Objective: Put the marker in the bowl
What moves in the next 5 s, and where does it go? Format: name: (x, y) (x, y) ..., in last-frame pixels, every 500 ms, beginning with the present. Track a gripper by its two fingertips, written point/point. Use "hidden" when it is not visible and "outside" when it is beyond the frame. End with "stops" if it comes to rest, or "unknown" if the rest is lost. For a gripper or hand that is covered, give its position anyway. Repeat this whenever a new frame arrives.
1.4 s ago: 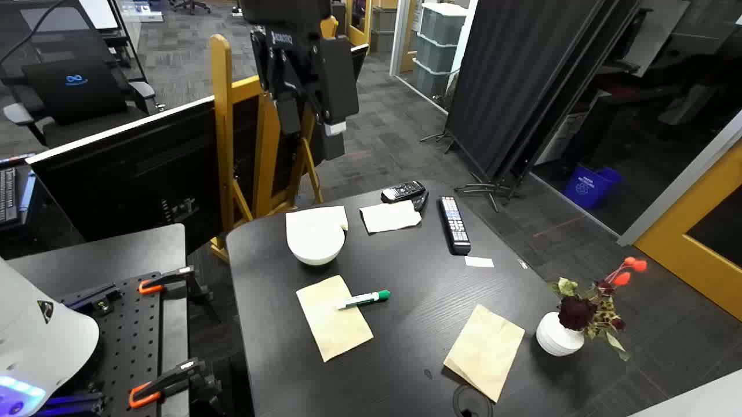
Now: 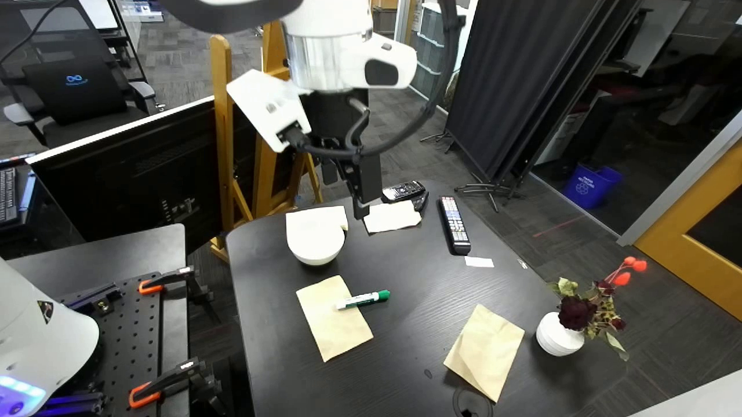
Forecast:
green and white marker: (363, 299) (363, 299) (363, 299) (363, 299) (363, 299) (363, 299) (363, 299) (364, 303) (370, 291) (362, 255) (347, 213)
gripper: (364, 214)/(333, 183) (364, 252)/(342, 221) (360, 276)/(343, 246) (368, 290)/(354, 259) (374, 300)/(361, 269) (378, 308)/(366, 277) (377, 314)/(365, 284) (372, 311)/(368, 299) (375, 301)/(372, 294) (382, 253)/(379, 247) (356, 211)/(352, 206)

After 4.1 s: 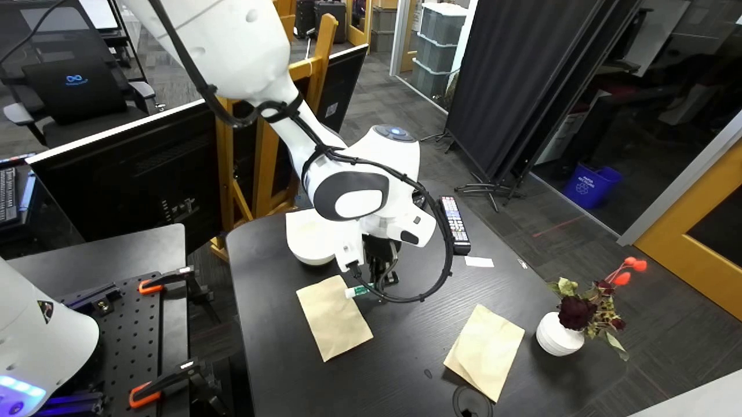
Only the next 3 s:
green and white marker: (372, 286) (358, 244) (343, 202) (328, 200) (321, 207) (317, 217) (321, 229)
gripper: (379, 291)/(376, 285) (378, 239)/(375, 233) (349, 205)/(344, 200) (331, 201)/(326, 197) (325, 203)/(319, 200) (322, 213)/(315, 210) (326, 221)/(319, 220)

